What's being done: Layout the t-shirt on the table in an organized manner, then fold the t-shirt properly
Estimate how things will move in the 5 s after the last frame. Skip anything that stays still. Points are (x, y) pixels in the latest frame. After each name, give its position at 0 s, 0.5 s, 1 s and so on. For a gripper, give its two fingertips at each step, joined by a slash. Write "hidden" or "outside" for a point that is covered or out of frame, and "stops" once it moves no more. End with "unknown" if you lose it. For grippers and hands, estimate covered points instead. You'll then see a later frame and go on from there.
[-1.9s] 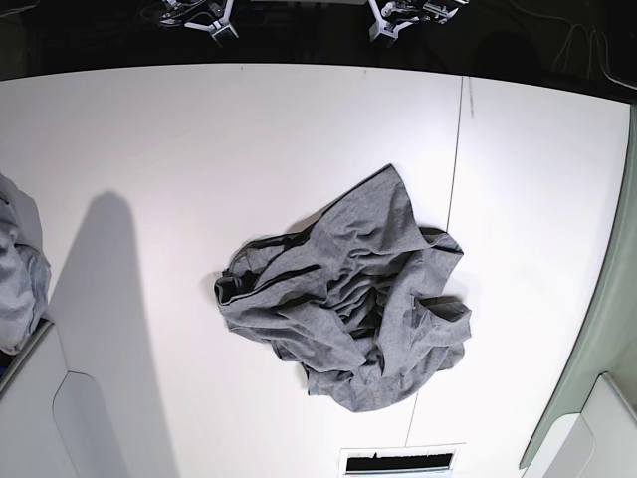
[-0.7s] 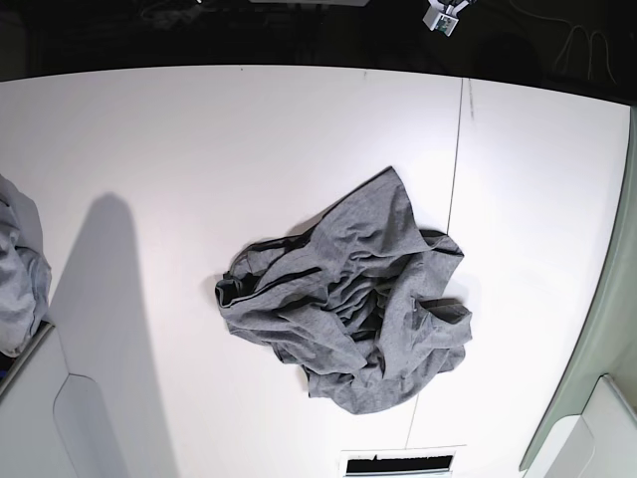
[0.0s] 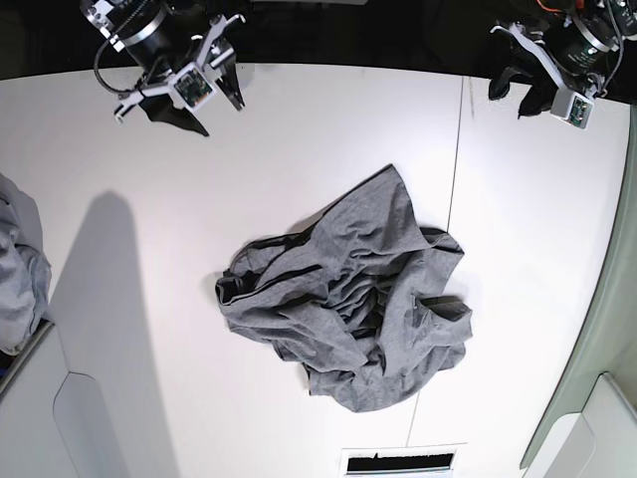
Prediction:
grey t-shirt: (352, 297) (352, 297) (352, 297) (361, 296) (331, 291) (308, 280) (300, 267) (300, 267) (300, 267) (306, 250) (306, 230)
robot's left gripper: (514, 117)/(481, 100) (451, 219)/(419, 199) (397, 211)/(367, 195) (396, 205)/(395, 204) (461, 252)/(459, 250) (457, 234)/(456, 233) (478, 213)/(477, 212) (477, 214)/(476, 213) (478, 213)/(477, 212) (508, 217)/(507, 216) (520, 209)/(518, 208)
robot's right gripper: (252, 115)/(222, 139) (276, 262)/(245, 277) (252, 277)/(223, 287) (259, 281)/(257, 281) (205, 340)/(203, 340) (126, 309)/(87, 306) (218, 236)/(182, 235) (315, 208)/(274, 215) (298, 240)/(297, 240) (189, 217)/(187, 217) (171, 125)/(157, 127)

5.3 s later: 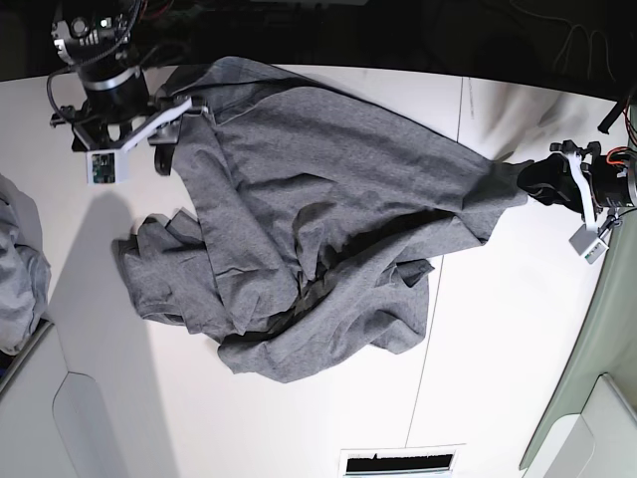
grey t-shirt: (306, 217) (306, 216) (306, 215) (304, 212) (304, 209) (304, 207) (299, 208) (292, 207) (294, 204) (298, 203) (300, 204)
robot's left gripper: (526, 194)/(513, 183) (499, 209)/(485, 198) (431, 175)/(417, 165) (487, 196)/(473, 187) (504, 243)/(489, 236) (491, 235)/(477, 229) (466, 211)/(451, 204) (477, 225)/(462, 219) (493, 232)/(478, 226) (511, 234)/(495, 228) (541, 255)/(525, 248)
robot's right gripper: (168, 179)/(130, 180) (176, 265)/(144, 263) (190, 272)/(174, 272) (116, 258)/(92, 256) (126, 235)/(97, 229) (165, 278)/(138, 268) (135, 258)/(134, 258) (138, 132)/(119, 127) (116, 260)/(94, 253) (225, 282)/(204, 283) (141, 279)/(121, 275)

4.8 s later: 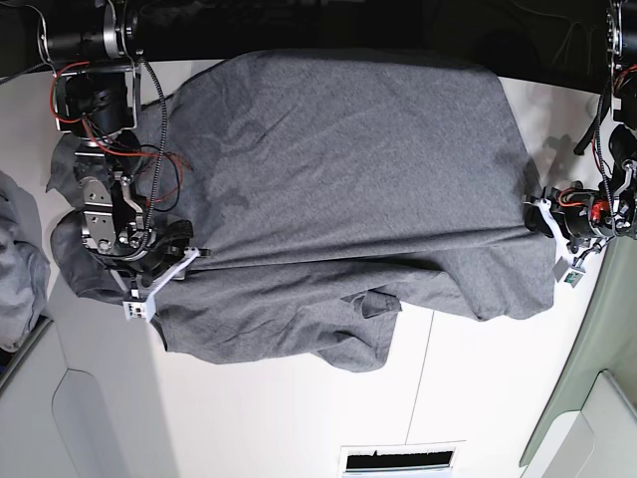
grey t-shirt: (306, 202) (291, 206) (288, 207) (288, 207) (288, 207) (288, 207) (287, 207) (287, 207) (285, 207) (283, 207) (264, 216)
robot's left gripper: (537, 235)/(521, 228) (519, 261)/(505, 255) (537, 206)/(524, 200) (533, 111)/(516, 105) (488, 43)/(469, 38) (475, 71)/(453, 63) (512, 111)/(491, 105) (457, 108)/(435, 96) (427, 103)/(425, 102) (436, 137)/(435, 135) (477, 175)/(476, 173)
robot's right gripper: (175, 287)/(155, 285) (134, 295)/(113, 290) (87, 245)/(63, 241) (33, 172)/(10, 161) (40, 139)/(17, 130) (46, 134)/(25, 123) (31, 163)/(11, 152) (40, 149)/(18, 134) (76, 168)/(57, 159) (47, 182)/(47, 181) outside

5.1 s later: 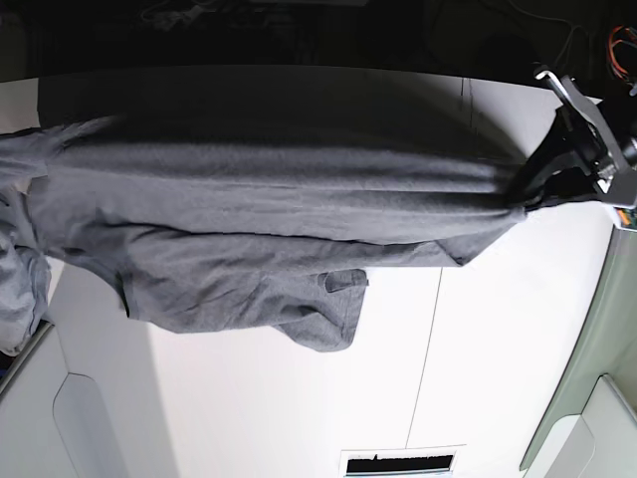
grey t-shirt: (259, 218) (298, 228) (317, 274) (320, 283) (322, 277) (324, 271) (324, 271) (325, 271) (326, 271) (324, 271) (306, 265)
robot's left gripper: (504, 199)/(502, 196) (595, 264)/(593, 262) (534, 373)/(532, 372) (531, 403)/(507, 399) (547, 301)/(527, 299) (522, 248)/(502, 246) (515, 234)/(495, 230) (521, 239)/(496, 237) (548, 228)/(526, 231) (484, 219)/(482, 219) (524, 288)/(523, 287)
robot's right gripper: outside outside outside (65, 389)/(38, 379) (74, 287)/(50, 279) (54, 197)/(31, 187) (144, 197)/(118, 191) (155, 236)/(130, 225) (158, 237)/(134, 226) (165, 231)/(163, 231) (115, 268)/(113, 268)

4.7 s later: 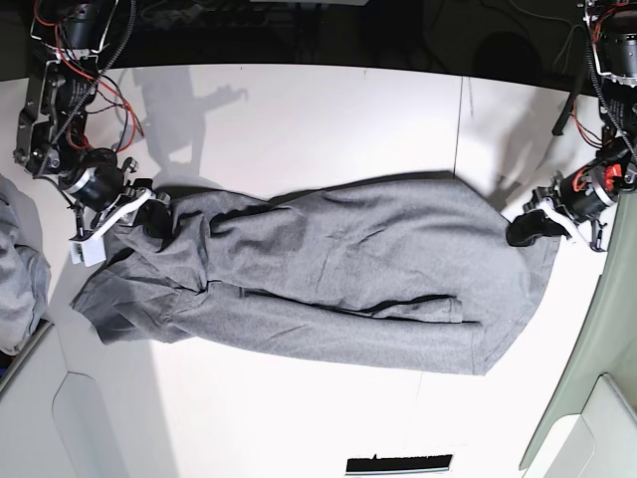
grey t-shirt: (322, 272) (295, 260) (272, 251) (269, 253) (269, 253) (269, 253) (263, 223) (248, 174) stops
robot's left gripper: (506, 243)/(504, 243) (542, 326)/(541, 325) (479, 257)/(468, 253) (498, 266)/(485, 261) (487, 265)/(476, 260) (488, 266)/(476, 261) (490, 266)/(478, 261) (489, 247)/(473, 237) (496, 226)/(475, 211) (437, 212)/(421, 183) (445, 197)/(444, 196)
robot's right gripper: (163, 239)/(161, 239) (76, 301)/(73, 302) (128, 296)/(105, 290) (187, 199)/(161, 199) (244, 209)/(216, 210) (248, 226)/(247, 226) (179, 158)/(178, 159) (130, 120)/(109, 123) (128, 141)/(107, 144) (125, 165)/(104, 168) (246, 225)/(224, 234)

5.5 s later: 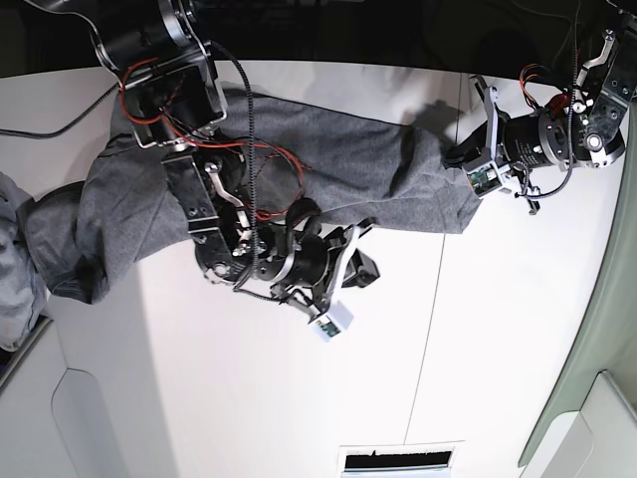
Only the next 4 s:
grey t-shirt: (244, 174) (252, 174) (245, 200) (244, 202) (246, 204) stops
robot's left gripper: (436, 161)/(436, 160) (425, 121)/(425, 120) (426, 92)/(425, 91) (464, 179)/(459, 171) (418, 241)/(412, 236) (407, 231)/(405, 230) (428, 212)/(427, 212) (439, 195)/(438, 195) (443, 175)/(442, 174)
robot's right gripper: (372, 289)/(372, 289) (365, 236)/(365, 236) (274, 300)/(274, 301) (309, 343)/(286, 351) (330, 306)/(299, 320) (329, 294)/(327, 295) (320, 328)/(318, 329) (271, 338)/(269, 339) (245, 376)/(205, 389)

